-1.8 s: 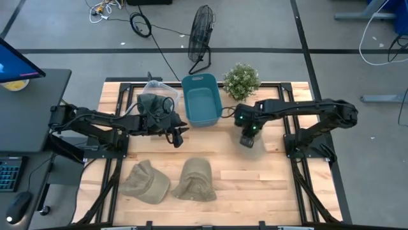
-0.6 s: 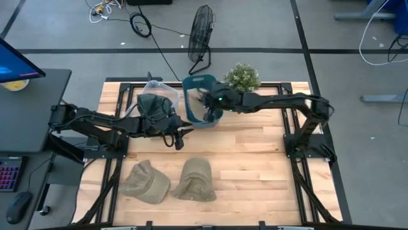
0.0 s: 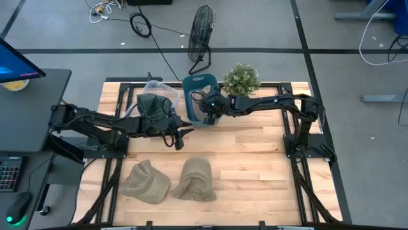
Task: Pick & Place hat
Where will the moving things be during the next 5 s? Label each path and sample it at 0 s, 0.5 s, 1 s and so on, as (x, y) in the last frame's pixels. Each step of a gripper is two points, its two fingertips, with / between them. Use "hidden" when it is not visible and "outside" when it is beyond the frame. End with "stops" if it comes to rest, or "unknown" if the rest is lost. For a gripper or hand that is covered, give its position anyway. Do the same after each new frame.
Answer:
tan baseball cap: (194, 181) (194, 181) (194, 181) (194, 181) (197, 177) (201, 172) (201, 157) (202, 117) (201, 100) (200, 103) (199, 106)
robot's left gripper: (192, 125)/(193, 129) (192, 126)/(193, 130) (187, 131)/(188, 136) (187, 138)/(187, 142) stops
robot's right gripper: (202, 104)/(203, 103) (202, 111)/(203, 105) (210, 151)/(208, 143) (198, 176)/(195, 167) (198, 179)/(196, 172) (202, 170)/(202, 169) (206, 153)/(206, 153) (210, 118)/(210, 118) (207, 94)/(207, 94) (206, 101)/(206, 101) (208, 101)/(208, 98)

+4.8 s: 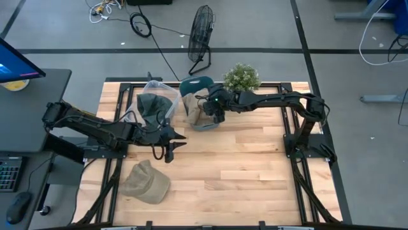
tan baseball cap: (145, 183) (145, 183) (145, 183) (145, 183) (145, 183) (145, 183) (146, 183) (146, 185) (156, 183) (183, 165) (196, 158)
robot's left gripper: (186, 138)/(187, 143) (186, 138)/(187, 143) (186, 138)/(187, 143) (186, 138)/(187, 143) (187, 138)/(187, 143) (164, 153)/(167, 156) (146, 180)/(149, 182) (145, 186)/(149, 188) (157, 187)/(157, 187) (179, 168)/(179, 168) (192, 156)/(192, 156)
robot's right gripper: (206, 104)/(206, 103) (205, 108)/(205, 103) (187, 109)/(187, 108) (198, 112)/(198, 112) (199, 112)/(199, 111) (201, 119)/(201, 113) (201, 125)/(200, 119) (201, 125)/(200, 118) (198, 129)/(197, 122) (197, 156)/(193, 149) (193, 154)/(191, 147)

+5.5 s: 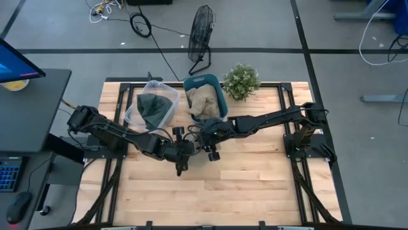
tan baseball cap: (197, 149) (197, 147) (202, 143) (209, 128) (203, 100) (203, 102) (204, 102) (204, 102) (206, 102) (209, 102) (210, 102)
robot's left gripper: (192, 146)/(192, 146) (197, 143)/(197, 143) (195, 140)/(196, 144) (194, 139)/(196, 144) stops
robot's right gripper: (197, 149)/(196, 143) (198, 148)/(197, 143) (204, 144)/(204, 144) (211, 122)/(211, 122) (208, 99)/(208, 99) (210, 100)/(210, 100) (211, 101)/(210, 99) (213, 102)/(211, 97) (197, 97)/(197, 94) (201, 105)/(201, 105) (201, 104)/(201, 104)

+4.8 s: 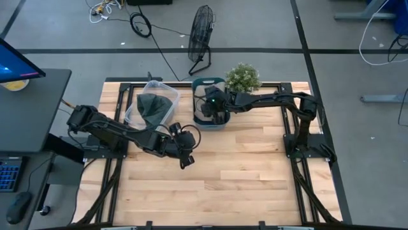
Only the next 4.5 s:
robot's left gripper: (193, 138)/(195, 143) (186, 127)/(188, 133) (163, 120)/(166, 125) (155, 121)/(157, 126) (154, 123)/(156, 127) (156, 125)/(157, 130) (157, 130)/(158, 135) (158, 138)/(158, 144) stops
robot's right gripper: (204, 105)/(204, 105) (204, 105)/(204, 105) (228, 112)/(228, 112) (242, 119)/(242, 119) (247, 121)/(247, 121) (249, 123)/(249, 123) (248, 124)/(248, 124) (247, 127)/(247, 127) (249, 125)/(249, 125) (251, 128)/(251, 128)

